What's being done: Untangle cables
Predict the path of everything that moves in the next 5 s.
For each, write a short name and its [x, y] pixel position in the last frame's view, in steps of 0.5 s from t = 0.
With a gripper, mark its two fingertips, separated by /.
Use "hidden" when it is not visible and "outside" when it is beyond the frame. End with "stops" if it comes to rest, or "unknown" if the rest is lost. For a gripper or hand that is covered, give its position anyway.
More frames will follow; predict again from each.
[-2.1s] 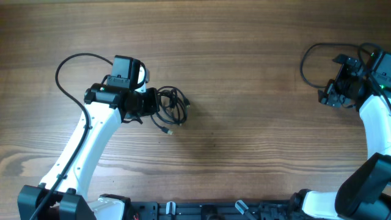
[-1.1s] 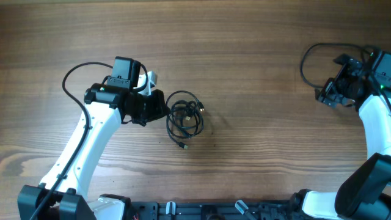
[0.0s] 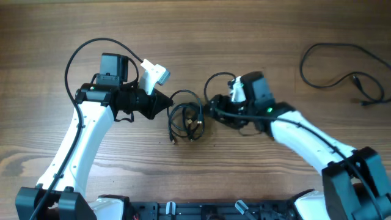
long black cable: [185, 114] [186, 116] [195, 108] [204, 100] [211, 96] [212, 109] [216, 121] [209, 121] [205, 120] [189, 117] [195, 119]
short knotted black cable: [189, 120] [191, 121] [223, 106] [254, 90] [277, 81] [261, 93] [232, 104] [223, 106] [217, 106] [197, 109] [205, 109]
robot's left gripper: [171, 102]/[171, 102] [174, 103]/[174, 103] [169, 97]/[169, 97] [109, 107]/[109, 107] [110, 108]/[110, 107] [130, 96]/[135, 94] [168, 97]/[181, 98] [208, 109]/[213, 113] [206, 110]/[206, 110] [178, 105]/[178, 105] [195, 110]/[195, 110]
robot's right gripper: [202, 109]/[215, 117] [199, 104]/[206, 107] [221, 85]/[222, 85] [252, 75]/[253, 76] [302, 75]/[303, 75] [271, 79]/[272, 80] [240, 90]/[241, 90] [235, 91]/[235, 92] [235, 92]/[235, 92] [250, 87]/[250, 87] [228, 99]/[234, 104]

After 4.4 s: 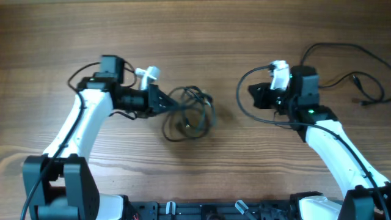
long black cable: [188, 117] [194, 118] [200, 120] [206, 117] [211, 112] [211, 111] [207, 97] [83, 90] [138, 74] [180, 75] [189, 66]
short knotted black cable: [195, 109] [203, 109] [211, 110] [214, 109] [216, 108] [228, 106] [239, 104] hidden [180, 95] [168, 105] [185, 102]
robot's left gripper: [178, 106]/[178, 106] [191, 108]/[191, 108] [201, 106]/[201, 106] [204, 109]/[204, 109] [194, 116]/[194, 116] [176, 121]/[176, 121] [169, 103]/[170, 103] [58, 95]/[58, 95] [140, 74]/[140, 74] [179, 63]/[179, 63] [175, 45]/[175, 45]
robot's right gripper: [250, 88]/[250, 88] [229, 97]/[237, 102] [228, 105]/[231, 108] [228, 103]/[228, 103] [233, 99]/[233, 99] [246, 95]/[247, 95] [257, 98]/[257, 98] [269, 99]/[269, 99] [230, 107]/[239, 108] [226, 105]/[235, 106] [211, 115]/[220, 113]

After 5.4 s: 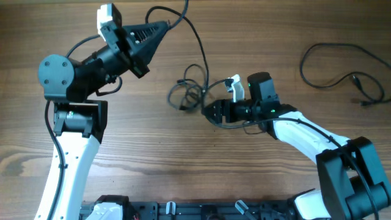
long black cable: [188, 52] [185, 53] [182, 53] [182, 52] [182, 52] [182, 52] [180, 57] [176, 90] [190, 118] [185, 125] [155, 124]
short knotted black cable: [189, 92] [182, 92] [178, 92] [177, 90] [178, 90] [177, 89] [181, 94] [196, 123] [199, 137] [200, 136] [199, 134]
robot's left gripper: [165, 26]/[165, 26] [163, 22]/[163, 22] [163, 22]/[163, 22] [164, 24]/[164, 24] [164, 24]/[164, 24] [164, 24]/[164, 24] [166, 26]/[166, 26] [124, 53]/[124, 53] [157, 100]/[171, 87] [197, 116]/[209, 111] [170, 83]/[170, 83]
robot's right gripper: [203, 110]/[216, 109] [177, 110]/[194, 110] [182, 103]/[187, 104] [183, 102]/[186, 102] [182, 99]/[192, 99] [182, 100]/[188, 100] [186, 98]/[187, 98] [213, 128]/[213, 128] [213, 134]/[214, 134] stops

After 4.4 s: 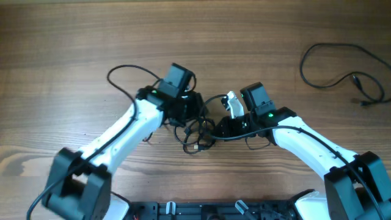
long black cable: [191, 125] [161, 124] [131, 124] [101, 124] [121, 107] stops
short knotted black cable: [200, 137] [199, 134] [198, 132] [197, 129] [178, 124] [177, 123] [181, 120] [186, 114] [188, 113] [192, 115] [187, 121]
robot's left gripper: [190, 116]/[206, 109] [186, 92]/[186, 92] [115, 85]/[115, 85] [106, 99]/[110, 92] [142, 97]/[160, 87] [180, 108]/[184, 107] [182, 112]/[182, 112] [183, 108]/[184, 107] [187, 108]/[187, 108] [175, 102]/[175, 102] [140, 90]/[140, 90]
robot's right gripper: [213, 133]/[213, 133] [212, 132]/[213, 132] [214, 130]/[214, 130] [211, 126]/[212, 126] [193, 119]/[193, 119] [192, 117]/[192, 118] [202, 105]/[208, 106] [217, 111]/[224, 107] [201, 113]/[207, 107] [215, 116]/[216, 116] [205, 138]/[205, 137]

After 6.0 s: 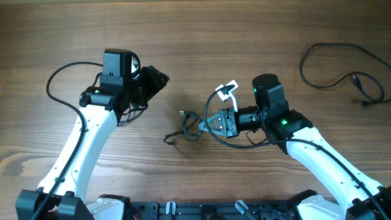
short knotted black cable: [186, 128] [186, 113] [192, 108] [193, 109] [192, 115] [191, 122] [186, 109] [190, 123] [195, 128] [196, 126] [195, 123]
robot's left gripper: [155, 89]/[167, 78] [183, 97]/[191, 85] [187, 102]/[192, 98] [187, 101]/[190, 99] [186, 102]/[194, 98] [189, 108]/[197, 97] [172, 112]/[188, 91] [159, 97]/[169, 85] [181, 104]/[187, 107] [184, 107]/[191, 112] [184, 107]/[191, 109]
robot's right gripper: [200, 126]/[200, 126] [198, 114]/[199, 113] [202, 109]/[202, 109] [200, 111]/[201, 111] [197, 116]/[197, 116] [195, 120]/[195, 120] [194, 116]/[194, 116] [197, 128]/[197, 128] stops

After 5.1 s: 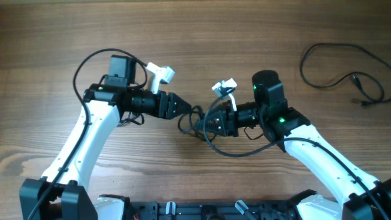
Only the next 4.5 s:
short knotted black cable: [195, 123] [191, 105] [191, 106] [194, 105] [202, 103] [231, 102] [240, 101] [236, 100] [233, 99] [233, 99]
robot's left gripper: [180, 105]/[190, 108] [127, 99]/[151, 86] [113, 103]/[134, 84] [143, 91]/[161, 86] [148, 90]/[166, 88] [148, 90]/[166, 88] [148, 90]/[166, 88] [148, 90]/[166, 89] [178, 82]/[202, 79] [201, 93]/[213, 94]
robot's right gripper: [197, 125]/[197, 123] [193, 110]/[206, 107] [168, 98]/[175, 98] [186, 98]/[186, 98] [219, 89]/[219, 89] [248, 86]/[250, 96] [256, 108]/[272, 114] [242, 104]/[243, 104] [236, 77]/[259, 80] [241, 72]/[263, 82]

